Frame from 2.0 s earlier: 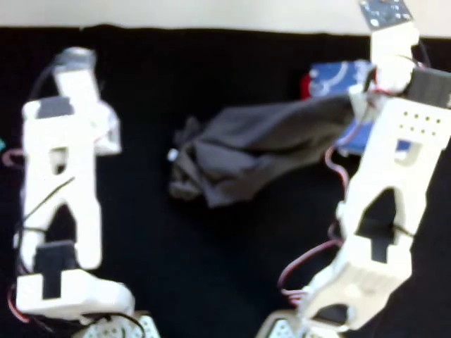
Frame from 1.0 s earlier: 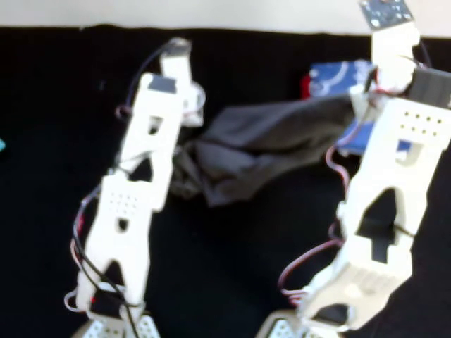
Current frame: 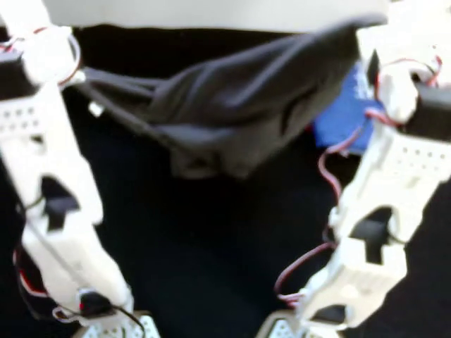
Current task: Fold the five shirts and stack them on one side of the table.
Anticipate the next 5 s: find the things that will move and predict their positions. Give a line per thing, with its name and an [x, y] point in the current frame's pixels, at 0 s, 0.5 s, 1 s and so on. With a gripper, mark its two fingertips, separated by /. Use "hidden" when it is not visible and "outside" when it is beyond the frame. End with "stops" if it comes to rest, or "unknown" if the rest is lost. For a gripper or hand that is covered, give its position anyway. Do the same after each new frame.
dark gray T-shirt: [236, 107] [231, 138] [208, 146] [197, 158] [196, 157] [197, 154] [197, 153] [197, 151] [206, 146] [211, 146] [214, 148]
left gripper: [78, 77]/[73, 74] [46, 96]/[39, 93] [94, 142]/[87, 138] [87, 173]/[80, 170] [86, 185]/[74, 176] [75, 188]/[62, 178] [71, 188]/[59, 178] [73, 192]/[61, 181] [91, 190]/[81, 177] [106, 203]/[97, 193] [119, 221]/[111, 213]
right gripper: [373, 25]/[383, 25] [389, 3]/[402, 4] [285, 28]/[293, 28] [270, 76]/[278, 76] [253, 90]/[271, 87] [218, 175]/[238, 165] [212, 219]/[231, 209] [230, 215]/[239, 210] [276, 178]/[282, 176] [293, 169]/[299, 168] [301, 169]/[307, 168]

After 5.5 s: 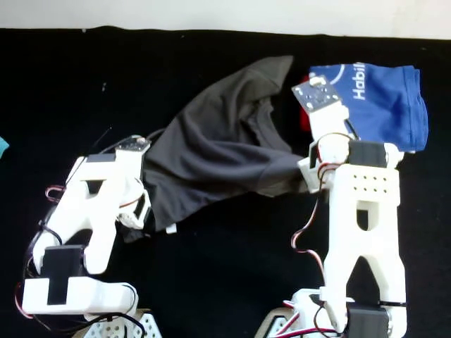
dark gray T-shirt: [218, 149] [220, 139] [214, 118] [216, 125] [220, 148] [219, 166] [218, 184] [192, 152] [192, 156] [198, 173] [206, 184]
left gripper: [132, 238]/[125, 234] [127, 199]/[121, 194] [103, 133]/[97, 128] [50, 100]/[41, 97] [21, 105]/[11, 103] [15, 112]/[5, 112] [8, 120]/[0, 120] [76, 82]/[70, 79] [82, 89]/[76, 87] [101, 136]/[95, 134] [99, 189]/[94, 186]
right gripper: [309, 168]/[316, 168] [310, 148]/[317, 148] [333, 86]/[342, 86] [371, 37]/[382, 35] [389, 37]/[403, 32] [395, 52]/[410, 45] [402, 67]/[418, 58] [283, 37]/[292, 35] [265, 64]/[272, 63] [268, 112]/[275, 111] [283, 153]/[290, 152]

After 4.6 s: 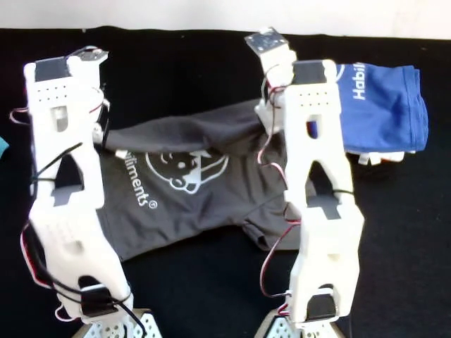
dark gray T-shirt: [199, 176] [208, 187] [214, 190] [215, 191] [213, 192] [212, 192] [204, 186] [195, 176] [195, 176] [193, 176] [191, 175]
left gripper: [104, 146]/[99, 144] [98, 199]/[92, 196] [104, 233]/[98, 230] [112, 247]/[106, 243] [119, 232]/[101, 218] [97, 186]/[85, 176] [99, 169]/[93, 165] [82, 154]/[74, 149] [85, 195]/[73, 185] [85, 208]/[73, 197] [84, 213]/[73, 205]
right gripper: [269, 122]/[276, 121] [287, 161]/[293, 160] [298, 204]/[304, 203] [302, 214]/[309, 212] [305, 213]/[321, 211] [281, 168]/[298, 165] [265, 149]/[273, 147] [266, 126]/[275, 124] [274, 118]/[291, 116] [277, 151]/[293, 149] [278, 195]/[292, 193]

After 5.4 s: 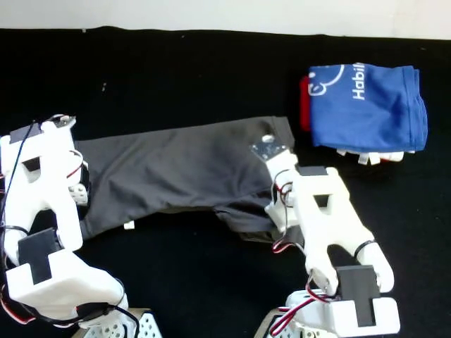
dark gray T-shirt: [190, 175] [190, 175] [190, 175] [190, 175] [190, 175] [190, 175] [186, 173] [181, 170] stops
left gripper: [83, 218]/[73, 211] [90, 224]/[79, 217] [97, 231]/[85, 224] [90, 213]/[79, 205] [104, 220]/[93, 212] [117, 228]/[106, 223] stops
right gripper: [279, 230]/[290, 227] [286, 232]/[297, 229] [294, 234]/[304, 231] [273, 237]/[288, 231] [259, 249]/[274, 240] [252, 250]/[262, 242] [258, 215]/[264, 212] [259, 171]/[265, 169] [250, 140]/[258, 138] [235, 145]/[247, 141] [212, 161]/[225, 156]

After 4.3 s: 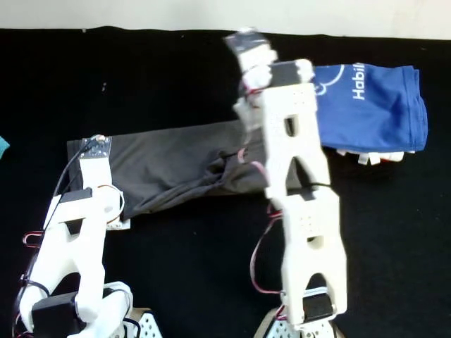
left gripper: [117, 227]/[106, 223] [117, 227]/[106, 223] [117, 227]/[106, 223] [117, 227]/[106, 223] [117, 227]/[106, 223] [117, 227]/[106, 223] [117, 227]/[106, 223] [117, 227]/[106, 223] [117, 227]/[106, 223] [117, 227]/[106, 223] [108, 224]/[97, 219]
right gripper: [250, 131]/[261, 128] [212, 166]/[224, 161] [213, 154]/[225, 149] [215, 158]/[226, 153] [215, 156]/[224, 152] [216, 156]/[225, 152] [218, 161]/[227, 157] [214, 159]/[221, 155] [202, 150]/[210, 146] [196, 155]/[205, 150] [186, 164]/[197, 157]

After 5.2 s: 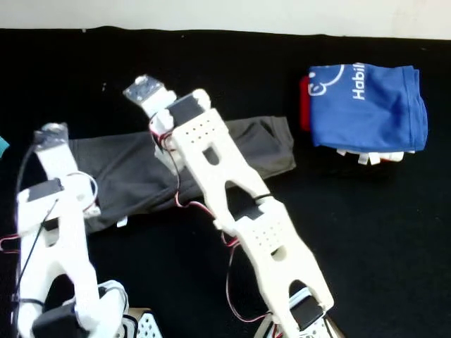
dark gray T-shirt: [174, 168] [174, 168] [174, 168] [174, 169] [169, 169] [148, 171] [127, 174] [132, 173] [162, 169] [184, 165] [185, 164]
left gripper: [91, 218]/[80, 213] [77, 206]/[66, 200] [70, 192]/[56, 183] [73, 188]/[59, 179] [70, 183]/[56, 174] [44, 175]/[35, 169] [19, 167]/[13, 163] [50, 155]/[43, 151] [143, 149]/[137, 146] [210, 152]/[204, 149] [223, 152]/[217, 149]
right gripper: [174, 168]/[185, 161] [173, 186]/[184, 179] [172, 184]/[183, 177] [171, 174]/[181, 167] [175, 164]/[185, 157] [199, 160]/[210, 152] [223, 155]/[235, 147] [269, 183]/[279, 180] [291, 231]/[299, 230] [295, 251]/[302, 250] [295, 251]/[302, 251]

